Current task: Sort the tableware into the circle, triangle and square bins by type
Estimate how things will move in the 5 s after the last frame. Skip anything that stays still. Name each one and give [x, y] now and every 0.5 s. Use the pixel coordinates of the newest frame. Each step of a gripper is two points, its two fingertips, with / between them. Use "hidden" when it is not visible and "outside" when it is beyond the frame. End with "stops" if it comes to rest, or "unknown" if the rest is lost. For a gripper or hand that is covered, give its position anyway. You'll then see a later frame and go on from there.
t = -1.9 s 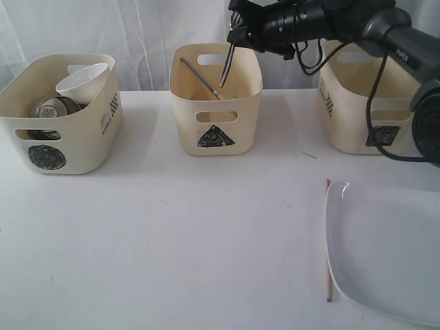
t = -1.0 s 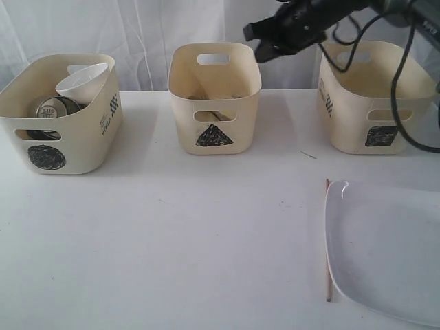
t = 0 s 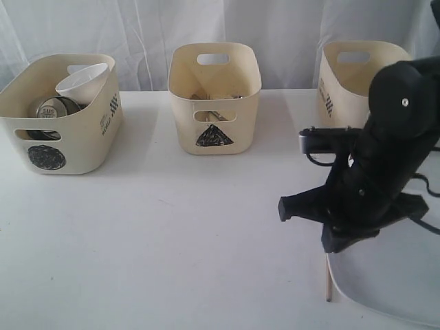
wooden chopstick: [328, 240] [328, 240] [328, 240] [328, 239] [330, 237] [331, 236] [303, 227] [275, 106] [248, 23] [229, 32] [226, 87]
white square plate: [395, 250] [395, 250] [395, 250] [397, 250] [402, 250] stops
robot's right gripper: [328, 245]/[331, 244] [283, 251]/[303, 252] [292, 277]/[312, 277] [311, 297]/[333, 300] [328, 288]/[350, 291] [322, 275]/[342, 278] [316, 265]/[320, 265] [265, 142]/[269, 142] [252, 38]/[255, 38] [220, 55]/[223, 56] [215, 72]/[225, 73]

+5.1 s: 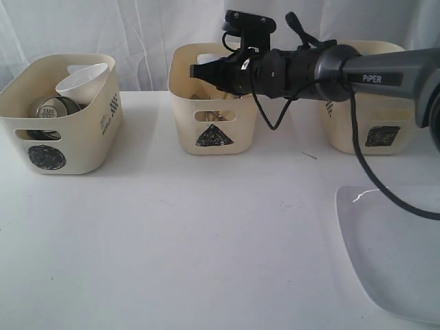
robot's right gripper: [215, 77]/[225, 78] [220, 68]/[226, 69] [296, 165]/[296, 165] [393, 187]/[393, 187] [376, 182]/[388, 194] outside outside outside outside outside outside

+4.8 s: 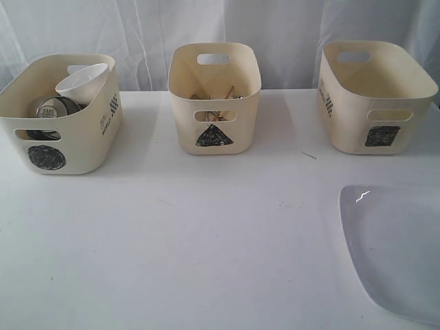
white square plate: [407, 250] [407, 250] [394, 247] [373, 243] [351, 229] [323, 208] [310, 153] [342, 49] [393, 4] [396, 36] [391, 66]
robot's right gripper: outside outside outside outside [426, 252]/[431, 258] [400, 224]/[400, 227] [381, 187]/[382, 189] [431, 26]/[430, 29] outside outside outside

